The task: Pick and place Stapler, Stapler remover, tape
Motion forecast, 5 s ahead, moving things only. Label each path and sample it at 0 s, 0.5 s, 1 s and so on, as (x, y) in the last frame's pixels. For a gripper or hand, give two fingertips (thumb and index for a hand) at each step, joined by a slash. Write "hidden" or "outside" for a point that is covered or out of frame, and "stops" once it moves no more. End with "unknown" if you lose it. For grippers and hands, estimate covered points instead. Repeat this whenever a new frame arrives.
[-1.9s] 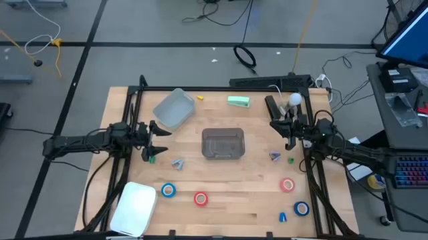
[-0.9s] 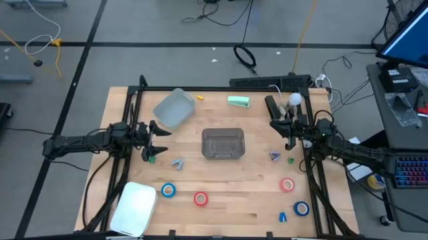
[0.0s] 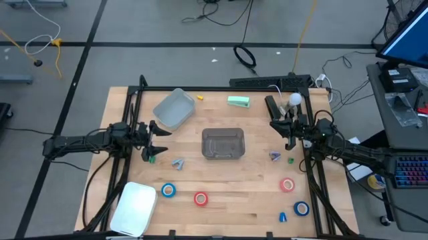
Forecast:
robot's right gripper: (267, 126)/(267, 126) (270, 124)/(270, 123) (275, 120)/(275, 119) (275, 118)/(275, 118) (267, 103)/(268, 103) (274, 107)/(279, 103) (273, 112)/(283, 108) (272, 116)/(283, 110) (270, 118)/(280, 113) (270, 117)/(278, 114) (273, 119)/(278, 118)

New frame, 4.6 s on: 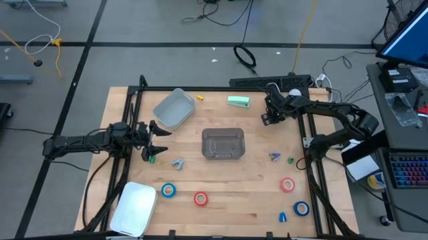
black stapler: (273, 109) (272, 109) (272, 109) (271, 109) (272, 113) (274, 115) (269, 116) (261, 118) (253, 119) stops
robot's left gripper: (172, 135)/(169, 149) (172, 135)/(169, 149) (172, 135)/(169, 149) (172, 135)/(169, 149) (172, 135)/(169, 149) (168, 120)/(167, 132) (161, 108)/(164, 118) (187, 102)/(194, 116) (223, 97)/(230, 114) (240, 99)/(244, 116) (242, 99)/(245, 116)
robot's right gripper: (271, 118)/(278, 116) (273, 119)/(278, 118) (268, 117)/(277, 114) (274, 120)/(278, 118) (275, 124)/(279, 122) (281, 126)/(285, 124) (278, 127)/(281, 124) (267, 128)/(270, 125) (260, 130)/(262, 126) stops

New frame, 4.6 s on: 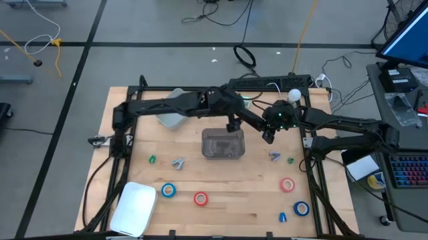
black stapler: (251, 119) (251, 121) (250, 124) (250, 126) (250, 126) (249, 127) (249, 128) (248, 131) (248, 131) (231, 122) (203, 123)
robot's left gripper: (242, 99)/(246, 116) (242, 98)/(245, 115) (245, 111)/(246, 127) (244, 113)/(246, 129) (242, 111)/(244, 127) (243, 110)/(245, 127) (244, 113)/(246, 129) (243, 124)/(243, 130) (242, 124)/(242, 130) (230, 111)/(231, 117) (192, 123)/(197, 128)
robot's right gripper: (258, 128)/(260, 124) (257, 130)/(259, 126) (256, 132)/(257, 128) (254, 135)/(255, 131) (254, 135)/(255, 130) (254, 135)/(255, 130) (254, 135)/(255, 131) (254, 136)/(255, 131) (253, 139)/(255, 132) (257, 141)/(258, 132) (259, 136)/(261, 127)

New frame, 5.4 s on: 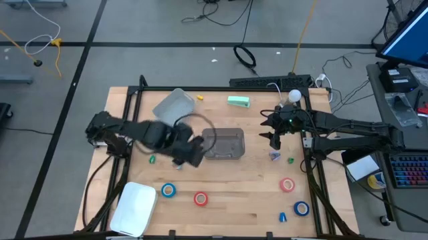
black stapler: (188, 143) (162, 178) (140, 206) (136, 207) (135, 207) (135, 206) (136, 206) (137, 205) (138, 204) (139, 206) (140, 208)
robot's left gripper: (183, 150)/(189, 153) (159, 188)/(165, 190) (134, 210)/(141, 211) (129, 208)/(136, 209) (126, 203)/(133, 204) (126, 200)/(132, 202) (129, 203)/(135, 205) (130, 203)/(136, 204) (131, 201)/(138, 203) stops

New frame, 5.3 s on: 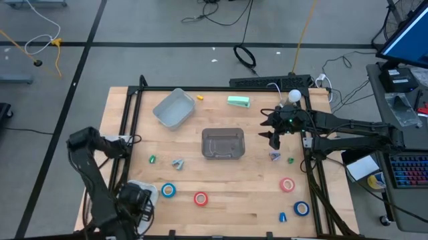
hand on the left: outside outside outside outside outside (226, 233)/(223, 222) (229, 232)/(226, 222) (224, 233)/(221, 223) (219, 234)/(215, 221) (215, 234)/(207, 217) (206, 231)/(199, 214)
robot's left gripper: (134, 200)/(137, 201) (170, 165)/(170, 165) (199, 128)/(199, 128) (221, 88)/(222, 91) (228, 78)/(232, 85) (240, 82)/(242, 90) (241, 92)/(242, 101) (238, 94)/(239, 102) (235, 92)/(238, 99) (231, 83)/(234, 89) (221, 75)/(224, 81)
robot's right gripper: (259, 134)/(260, 125) (259, 134)/(260, 125) (259, 125)/(261, 115) (259, 122)/(262, 113) (259, 121)/(263, 112) (260, 120)/(263, 112) (259, 120)/(264, 112) (259, 119)/(263, 112) (259, 119)/(263, 112) (253, 112)/(257, 105) (245, 101)/(250, 95)

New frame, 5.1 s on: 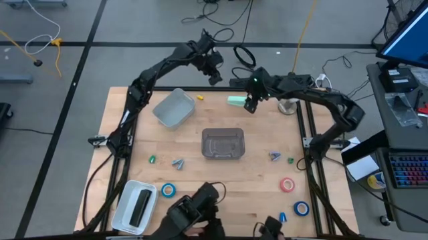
mint green stapler: (239, 101) (239, 101) (239, 101) (239, 101) (239, 101) (239, 101) (240, 102) (240, 103) (240, 102) (241, 97) (241, 86)
hand on the right: (274, 239)/(280, 234) (270, 238)/(276, 231) (265, 237)/(271, 229) (261, 235)/(267, 226) (260, 237)/(266, 229) (261, 237)/(267, 227) (261, 233)/(268, 222) (260, 228)/(265, 215) (259, 225)/(264, 214) (263, 230)/(268, 219) (272, 237)/(277, 225)
robot's right gripper: (245, 100)/(249, 93) (246, 104)/(249, 97) (244, 106)/(246, 98) (244, 106)/(245, 100) (245, 103)/(245, 103) (244, 105)/(245, 103) (245, 105)/(246, 97) (246, 101)/(246, 92) (246, 104)/(245, 97) (247, 100)/(247, 96) (250, 87)/(250, 82)

